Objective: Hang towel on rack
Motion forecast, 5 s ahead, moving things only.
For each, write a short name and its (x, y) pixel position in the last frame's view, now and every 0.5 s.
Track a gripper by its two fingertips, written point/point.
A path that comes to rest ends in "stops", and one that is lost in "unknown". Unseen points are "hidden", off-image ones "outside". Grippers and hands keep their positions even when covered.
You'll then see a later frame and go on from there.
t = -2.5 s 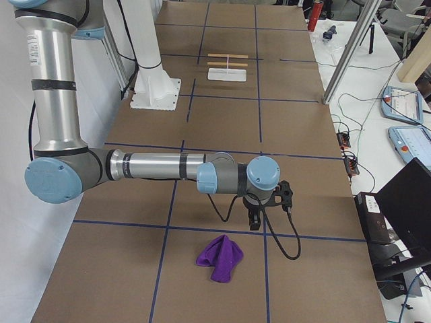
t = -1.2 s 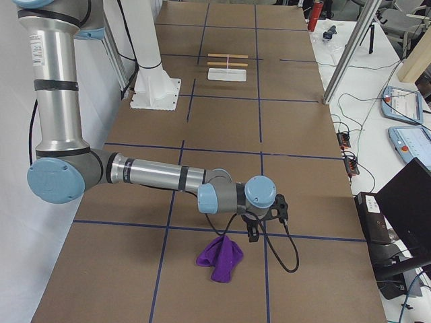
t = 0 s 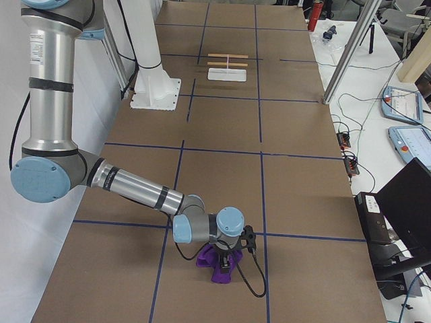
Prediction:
purple towel: (220, 259) (228, 252) (236, 246) (250, 226) (282, 164) (278, 124) (269, 87) (261, 70) (253, 64) (251, 61) (250, 60)
robot's left gripper: outside outside outside outside outside/(261, 2) (265, 8)/(264, 11) (267, 20)/(266, 22) (262, 35)/(263, 34) (255, 44)/(259, 39) (249, 49)/(255, 42) (250, 50)/(256, 43)
robot's right gripper: (219, 244)/(222, 267) (218, 250)/(220, 262) (222, 252)/(222, 253) (248, 223)/(249, 224) (278, 157)/(279, 158) (284, 99)/(284, 100) (269, 73)/(269, 74) (251, 65)/(252, 66) (246, 57)/(246, 58) stops

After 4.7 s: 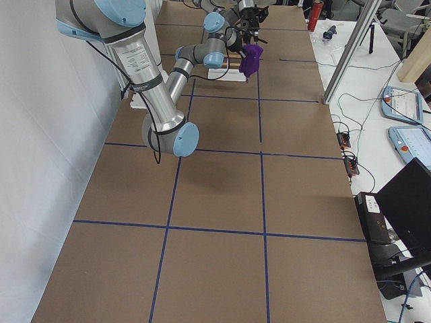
purple towel: (251, 61) (250, 60) (249, 59) (249, 59) (250, 60) (251, 60) (245, 61) (237, 63) (231, 63) (232, 59) (233, 55)
robot's left gripper: (249, 50)/(255, 42) (250, 50)/(256, 43) (252, 49)/(254, 48) (253, 48)/(253, 48) (253, 48)/(253, 48) (253, 48)/(253, 47) (250, 45)/(250, 45) (240, 54)/(240, 54) (234, 56)/(235, 56) (237, 48)/(237, 48) (237, 44)/(237, 44)
robot's right gripper: (245, 55)/(246, 56) (244, 54)/(244, 55) (244, 54)/(244, 55) (240, 49)/(246, 58) (237, 48)/(246, 61) (235, 58)/(243, 71) (245, 78)/(251, 93) (253, 101)/(259, 115) (251, 127)/(259, 141) stops

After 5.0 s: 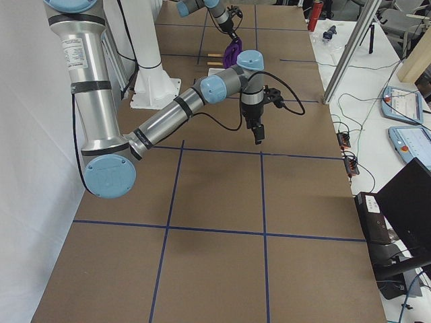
robot's left gripper: (237, 44)/(237, 44) (237, 44)/(237, 44) (236, 44)/(237, 46) (233, 39)/(238, 47) (239, 33)/(243, 42) (251, 17)/(252, 26) outside/(256, 10) outside outside outside outside
robot's right gripper: (250, 129)/(258, 143) (250, 129)/(258, 143) (250, 129)/(258, 143) (250, 129)/(258, 143) (250, 129)/(258, 144) (250, 140)/(257, 156) (252, 165)/(260, 184) (247, 193)/(256, 215) (243, 203)/(250, 227) (239, 204)/(244, 228) (238, 205)/(242, 229)

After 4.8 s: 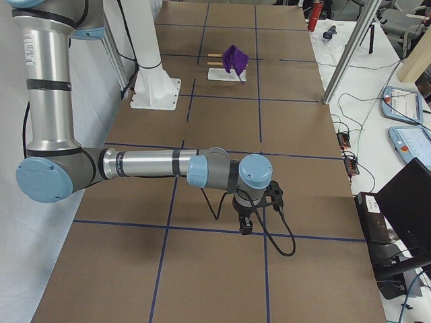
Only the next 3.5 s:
robot's right gripper: (238, 204)/(242, 229) (236, 208)/(240, 232) stops

